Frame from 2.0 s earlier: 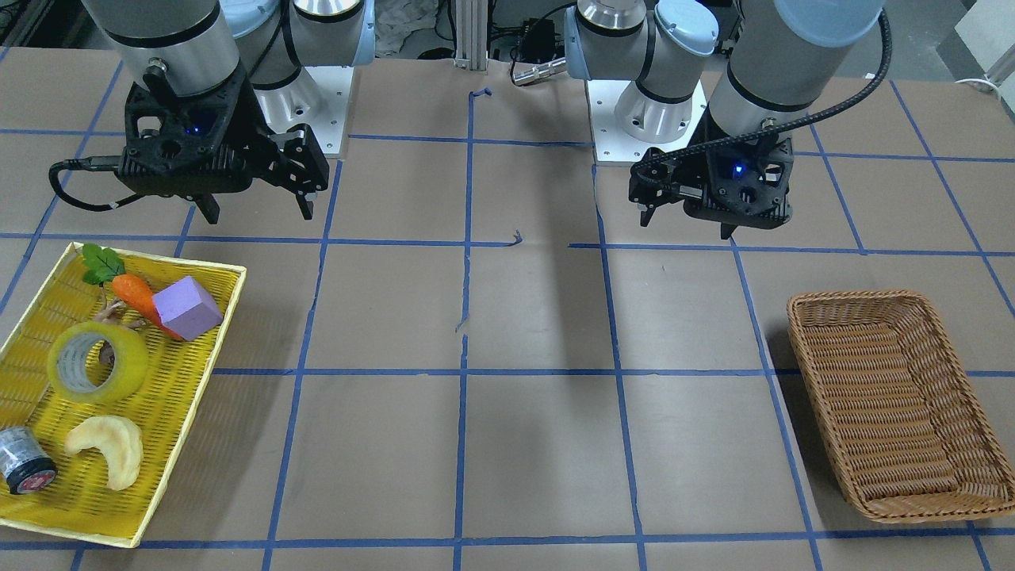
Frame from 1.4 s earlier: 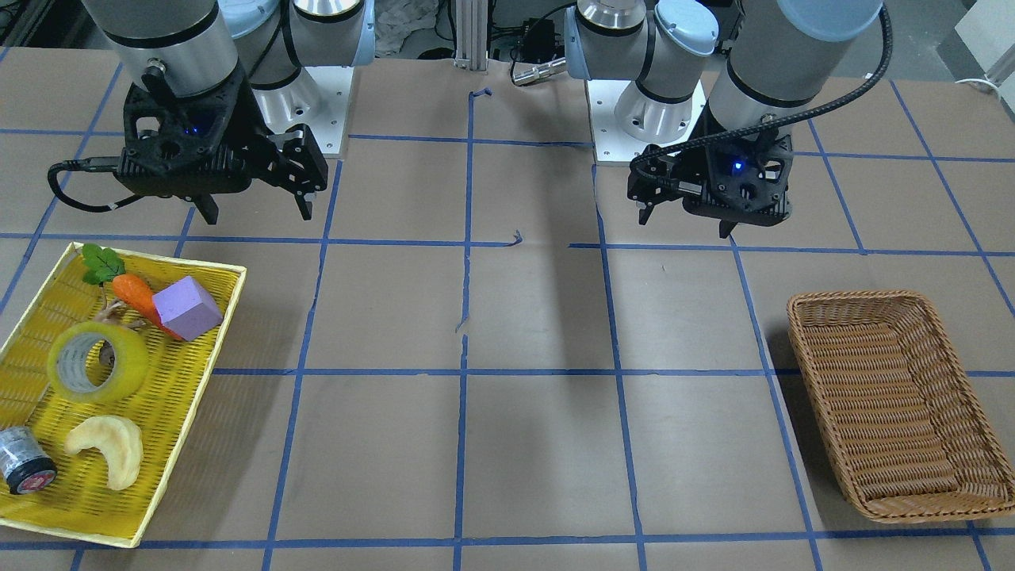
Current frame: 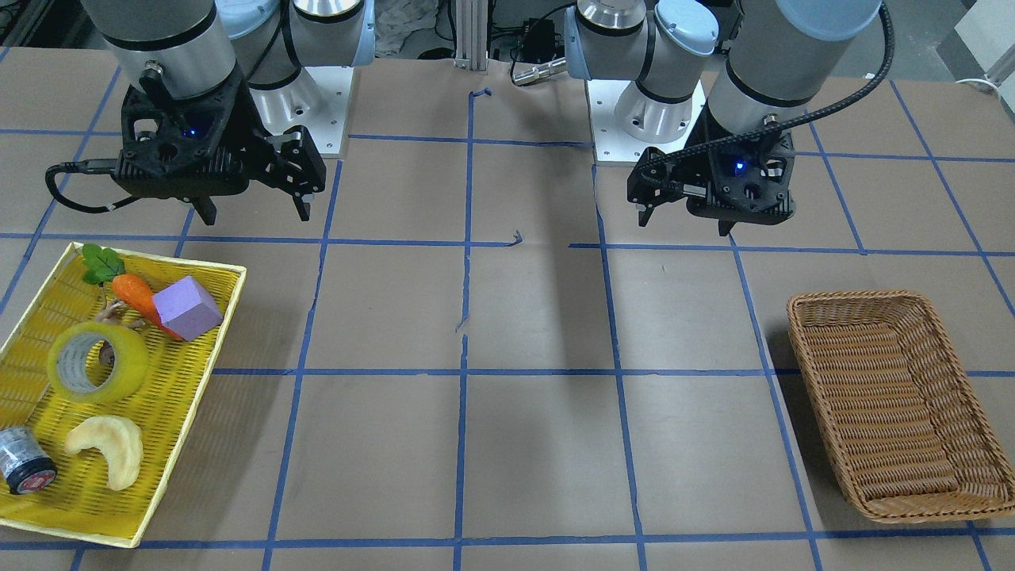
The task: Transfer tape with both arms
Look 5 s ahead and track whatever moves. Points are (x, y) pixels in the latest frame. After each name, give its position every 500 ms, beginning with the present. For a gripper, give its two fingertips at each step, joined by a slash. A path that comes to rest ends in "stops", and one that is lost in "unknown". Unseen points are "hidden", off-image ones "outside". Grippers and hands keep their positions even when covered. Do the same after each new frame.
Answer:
yellow tape roll: (98, 362) (98, 362) (98, 362) (98, 362) (98, 362) (98, 362) (98, 362) (98, 362) (96, 364) (93, 366) (173, 373)
robot's right gripper: (304, 216)/(218, 220) (303, 216)/(216, 219) (297, 216)/(211, 219) (277, 219)/(190, 220) (204, 241)/(117, 242) (132, 285)/(54, 302) (133, 312)/(70, 338) (143, 321)/(95, 343) (144, 328)/(110, 344) (129, 337)/(115, 344) (187, 350)/(171, 356)

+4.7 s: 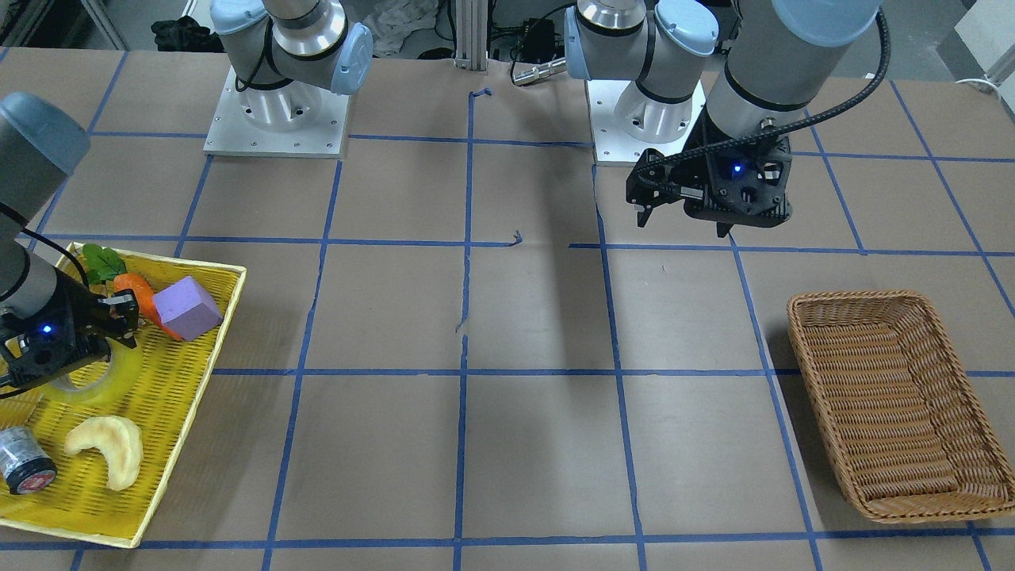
yellow tape roll: (92, 366) (234, 378) (351, 386) (410, 387) (468, 389) (468, 406) (469, 423) stops
robot's left gripper: (714, 234)/(642, 225) (715, 234)/(643, 225) (715, 233)/(643, 224) (715, 233)/(644, 224) (715, 234)/(643, 224) (715, 234)/(643, 224) (715, 234)/(643, 224) (715, 234)/(643, 224) (714, 235)/(642, 226) (692, 257)/(621, 251) (631, 319)/(562, 313)
robot's right gripper: (135, 344)/(120, 351) (256, 352)/(240, 358) (418, 361)/(404, 365) (494, 359)/(481, 365) (504, 362)/(492, 368) (514, 396)/(502, 402) (509, 409)/(497, 415) (515, 404)/(479, 422) (483, 348)/(417, 373) (381, 226)/(301, 241) (322, 198)/(237, 200)

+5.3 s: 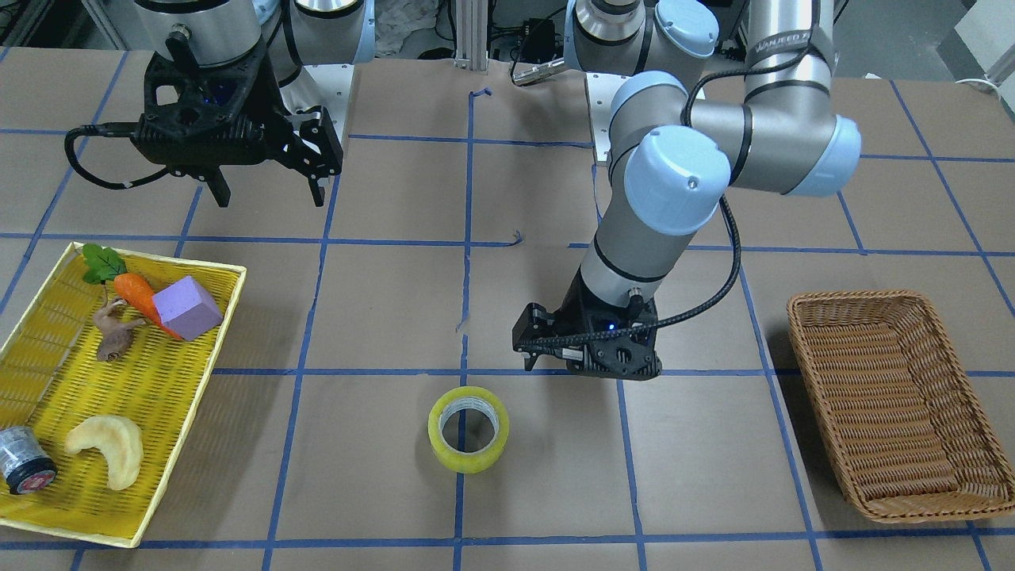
yellow tape roll: (468, 430) (468, 430) (468, 430) (481, 428) (571, 412) (661, 397) (733, 388) (793, 385) (852, 382) (867, 383) (866, 385)
robot's left gripper: (598, 367)/(531, 362) (551, 425)/(490, 421) (528, 428)/(471, 424) (524, 425)/(499, 423) (551, 425)/(537, 424) (699, 412)/(684, 410) (880, 352)/(865, 351) (956, 343)/(940, 341) (914, 379)/(900, 378) (938, 389)/(891, 387) (946, 377)/(884, 378)

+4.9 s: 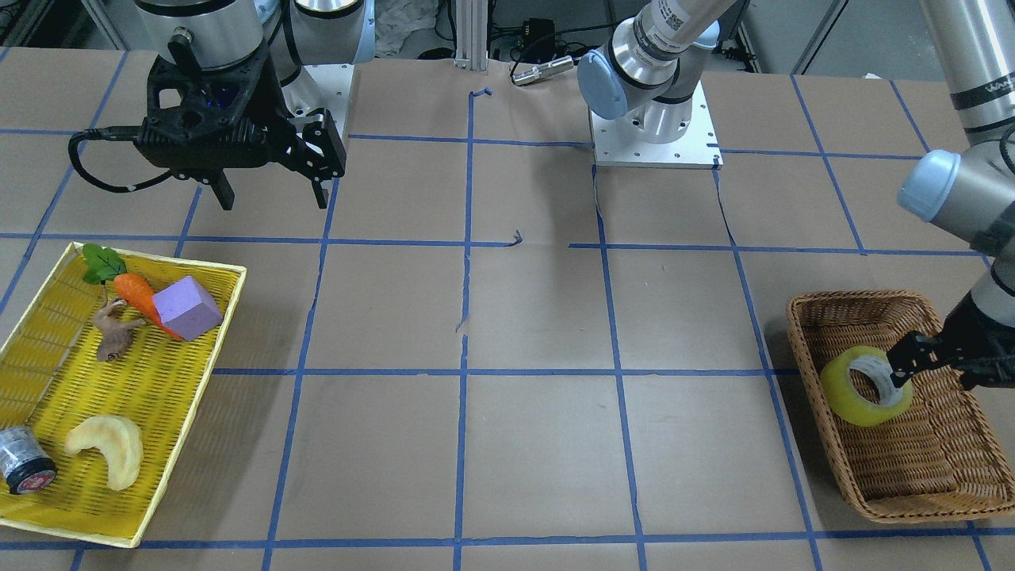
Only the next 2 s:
robot's left gripper: (956, 382)/(894, 382) (897, 344)/(830, 347) (785, 271)/(714, 265) (690, 232)/(618, 219) (668, 222)/(596, 208)

